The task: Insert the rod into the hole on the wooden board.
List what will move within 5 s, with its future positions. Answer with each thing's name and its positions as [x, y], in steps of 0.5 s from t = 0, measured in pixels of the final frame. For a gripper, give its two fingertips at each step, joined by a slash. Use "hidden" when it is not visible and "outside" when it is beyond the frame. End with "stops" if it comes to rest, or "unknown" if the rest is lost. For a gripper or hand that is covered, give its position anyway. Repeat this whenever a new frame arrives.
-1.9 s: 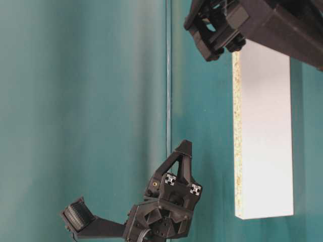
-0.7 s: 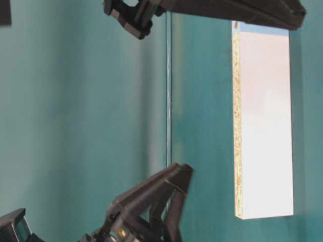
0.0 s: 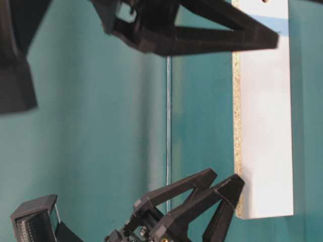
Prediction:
left gripper: [241, 179]/[215, 172] [270, 178]/[239, 171] [281, 168]/[246, 163] [283, 166]/[247, 161] [283, 166]/[247, 161] [283, 166]/[247, 161] [283, 166]/[247, 161] [283, 166]/[247, 161] [283, 166]/[247, 162] stops
right gripper: [322, 0]/[278, 40] [322, 59]/[299, 87] [322, 91]/[319, 110] [322, 116]/[322, 122] [322, 139]/[322, 134] [322, 154]/[322, 146] [322, 164]/[322, 156] [322, 171]/[322, 164] [322, 170]/[322, 165] [322, 169]/[322, 166] [322, 167]/[322, 166]

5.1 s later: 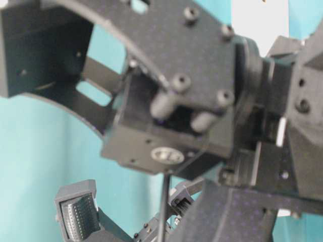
small wooden rod: hidden hidden hidden hidden [236, 206] [204, 156] [163, 95] [144, 79] [147, 68] [150, 55] [162, 30]
left gripper: [286, 167]/[249, 162] [288, 167]/[250, 162] [291, 168]/[251, 163] [293, 169]/[252, 164] [295, 170]/[253, 164] [292, 166]/[251, 161] [288, 162]/[248, 158] [282, 161]/[244, 159] [279, 167]/[247, 167] [273, 167]/[253, 168] [275, 168]/[254, 168]
right gripper: [322, 166]/[322, 165] [322, 162]/[322, 161] [322, 155]/[322, 154] [322, 225]/[322, 223] [256, 236]/[245, 234] [204, 179]/[192, 181] [159, 111]/[149, 117] [140, 91]/[129, 97] [142, 79]/[131, 84] [146, 64]/[136, 69] [157, 39]/[147, 43]

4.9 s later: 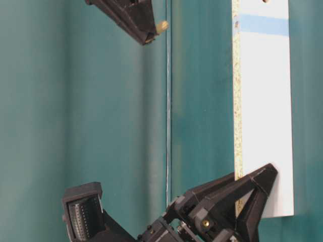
small wooden rod: [157, 31] [177, 29] [197, 28] [209, 18] [213, 28] [227, 33] [228, 31] [229, 30] [230, 29] [230, 27] [229, 24]
right gripper: [153, 39]/[143, 43] [173, 37]/[163, 41] [193, 36]/[183, 39] [205, 26]/[195, 30] [209, 34]/[199, 38] [223, 39]/[213, 44] [224, 39]/[214, 43] [227, 37]/[216, 42] [227, 36]/[217, 41] [227, 31]/[216, 36] [226, 24]/[216, 28]

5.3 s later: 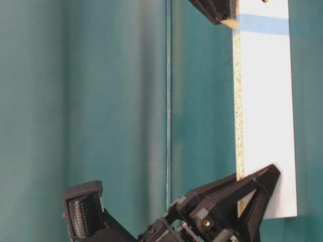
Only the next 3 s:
small wooden rod: [228, 22] [230, 24] [233, 25] stops
left gripper: [278, 169]/[256, 169] [278, 169]/[256, 169] [278, 169]/[257, 169] [279, 169]/[257, 169] [279, 169]/[257, 170] [279, 170]/[257, 170] [285, 175]/[256, 175]
right gripper: [226, 19]/[216, 23] [227, 23]/[217, 28] [233, 25]/[222, 31] [236, 26]/[226, 32] [236, 27]/[226, 32] [238, 15]/[220, 27] [228, 6]/[206, 22]

